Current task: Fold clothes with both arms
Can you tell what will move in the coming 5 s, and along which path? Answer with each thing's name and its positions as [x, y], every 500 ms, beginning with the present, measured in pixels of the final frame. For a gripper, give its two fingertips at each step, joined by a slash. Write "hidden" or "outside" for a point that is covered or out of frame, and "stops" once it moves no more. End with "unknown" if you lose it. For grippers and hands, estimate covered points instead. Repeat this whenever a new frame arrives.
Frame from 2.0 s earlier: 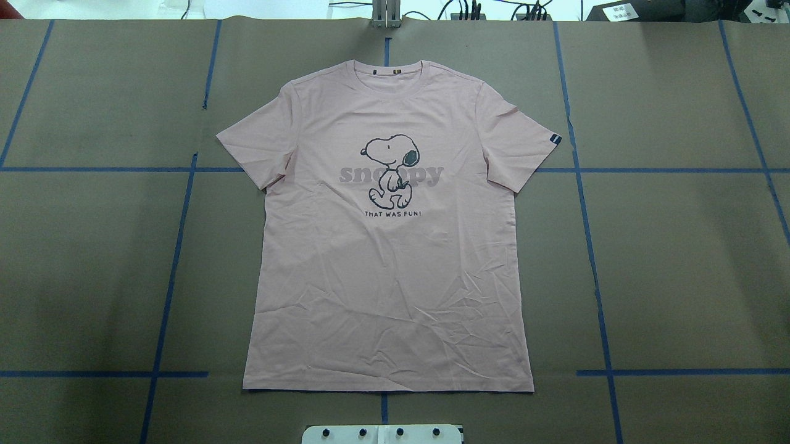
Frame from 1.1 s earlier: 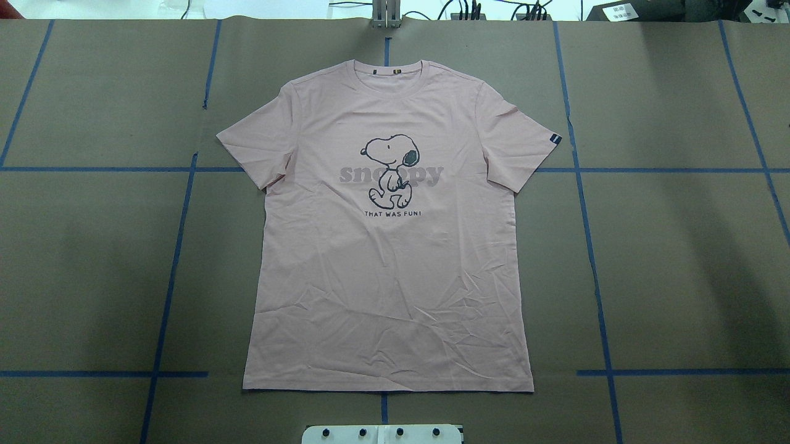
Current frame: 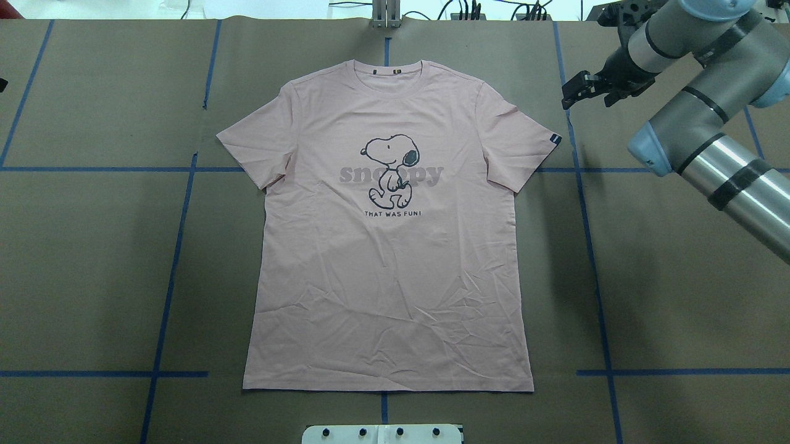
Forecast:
robot's left gripper: outside/[5, 87] outside/[27, 90] outside/[29, 91] outside/[29, 91] outside/[29, 91] outside/[29, 91] outside/[29, 91] outside/[29, 91] outside/[30, 89] [16, 69]/[55, 77] [118, 96]/[161, 94]
robot's right gripper: [566, 107]/[605, 105] [543, 128]/[581, 123] [537, 139]/[573, 133] [538, 141]/[571, 136] [548, 141]/[558, 140] [535, 126]/[536, 126] [486, 133]/[486, 133] [446, 129]/[447, 129] [433, 124]/[451, 122] [411, 116]/[452, 115] [445, 136]/[491, 140]

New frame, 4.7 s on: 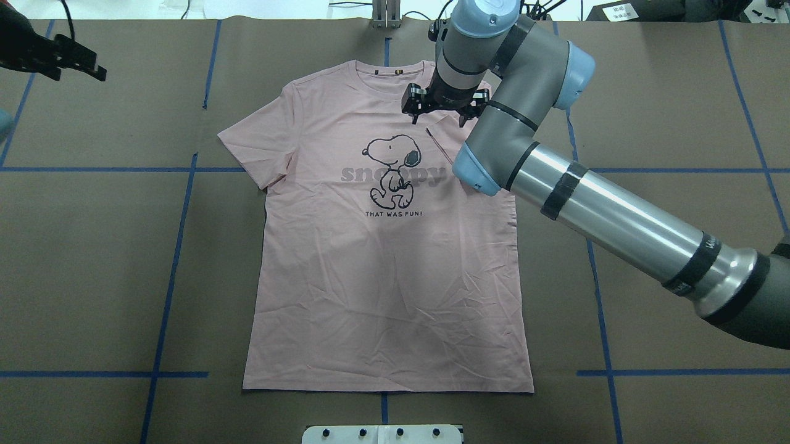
robot's left gripper: [62, 77]/[104, 78] [164, 116]/[206, 112] [202, 131]/[243, 126] [204, 136]/[244, 132] [210, 140]/[247, 136] [223, 139]/[240, 137] [245, 131]/[245, 131] [300, 114]/[301, 113] [339, 125]/[340, 124] [339, 131]/[369, 120] [303, 167]/[346, 156]
robot's right gripper: [417, 121]/[459, 124] [480, 148]/[527, 152] [496, 149]/[544, 152] [495, 150]/[543, 153] [495, 151]/[543, 154] [494, 151]/[542, 155] [494, 152]/[541, 155] [493, 152]/[541, 155] [488, 159]/[536, 162] [487, 165]/[534, 167] [503, 194]/[552, 198]

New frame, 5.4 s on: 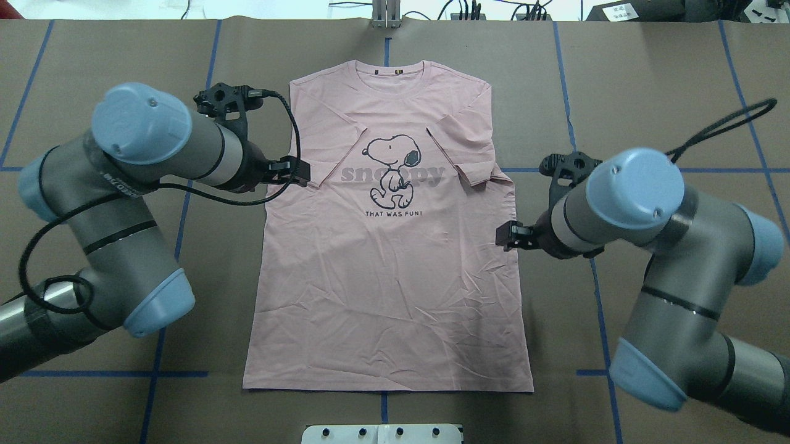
robot's left gripper: [242, 190]/[290, 188] [221, 198]/[270, 198] [222, 198]/[270, 198] [222, 198]/[271, 197] [223, 198]/[272, 198] [225, 198]/[273, 197] [226, 199]/[274, 198] [240, 275]/[288, 262] [251, 382]/[299, 362] [243, 403]/[292, 381] [233, 403]/[281, 382]
robot's right gripper: [505, 268]/[554, 275] [493, 349]/[541, 357] [496, 369]/[545, 377] [505, 375]/[551, 382] [510, 379]/[542, 384] [515, 382]/[528, 384] [516, 381]/[517, 381] [512, 377]/[513, 378] [509, 369]/[510, 369] stops

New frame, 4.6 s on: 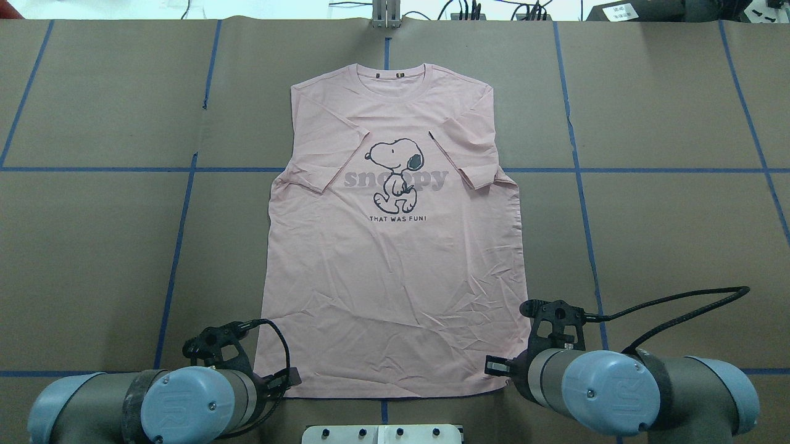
pink Snoopy t-shirt: [395, 238] [395, 238] [395, 238] [395, 238] [395, 238] [395, 238] [392, 248] [386, 273] [383, 271] [384, 222] [381, 203]
robot's left gripper: [239, 403]/[288, 382] [233, 401]/[281, 380] [233, 393]/[278, 372] [238, 391]/[274, 375] [251, 388]/[270, 380] [264, 383]/[265, 383] [252, 389]/[253, 389] [245, 433]/[246, 433] [244, 398]/[245, 397] [249, 259]/[250, 258] [250, 170]/[251, 170]
robot's right gripper: [507, 367]/[508, 367] [508, 366]/[509, 366] [509, 364]/[510, 364] [509, 362]/[510, 362] [511, 362]/[512, 362] [512, 361]/[513, 361] [516, 366]/[517, 367] [529, 406]/[530, 407] [527, 355]/[528, 356] [512, 230]/[513, 230] [487, 147]/[488, 147]

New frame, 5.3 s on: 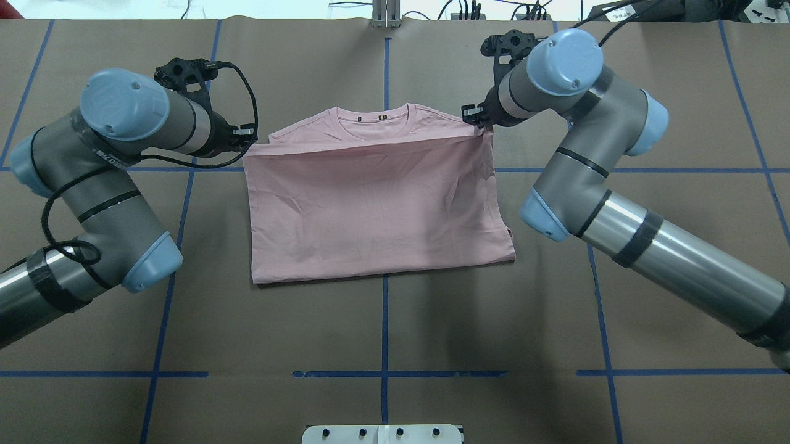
robot's left gripper: [243, 148]/[244, 147] [247, 139]/[247, 139] [250, 127]/[251, 127] [256, 123]/[257, 123] [248, 124]/[266, 120] [237, 122]/[278, 112] [244, 121]/[285, 109] stops
robot's right gripper: [481, 124]/[482, 124] [480, 110]/[481, 110] [477, 106]/[478, 106] [475, 106]/[476, 106] [465, 108]/[488, 106] [468, 131]/[509, 131] [484, 192]/[528, 197] [488, 212]/[531, 217] [487, 216]/[531, 221] [485, 223]/[525, 228] [494, 226]/[509, 228]

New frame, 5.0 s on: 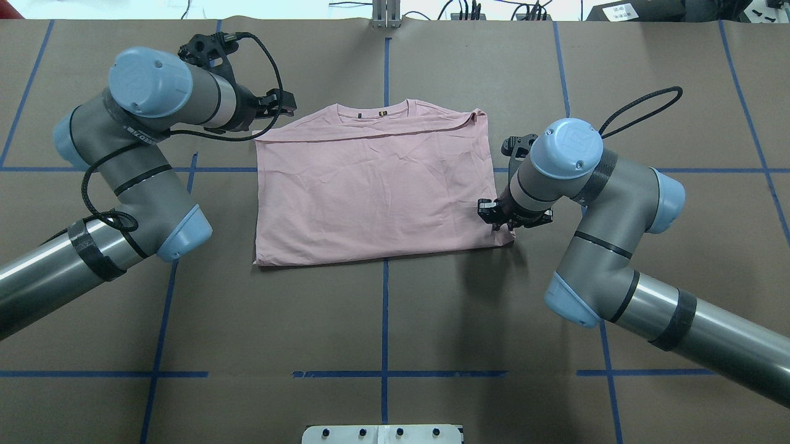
pink Snoopy t-shirt: [380, 186] [380, 187] [395, 199] [417, 224] [444, 265] [446, 273] stops
robot's left gripper: [249, 124]/[290, 112] [250, 124]/[291, 111] [251, 123]/[292, 110] [252, 124]/[293, 110] [255, 129]/[296, 116] [268, 160]/[308, 144] [284, 256]/[323, 231] [290, 292]/[326, 266] [287, 287]/[319, 264] [294, 282]/[314, 267] [304, 271]/[305, 271]
robot's right gripper: [494, 226]/[509, 228] [502, 232]/[503, 232] [522, 252]/[523, 252] [537, 303]/[538, 303] [539, 393]/[541, 394] [512, 389]/[551, 393] [500, 313]/[550, 324] [501, 288]/[549, 302] [501, 285]/[550, 298] stops

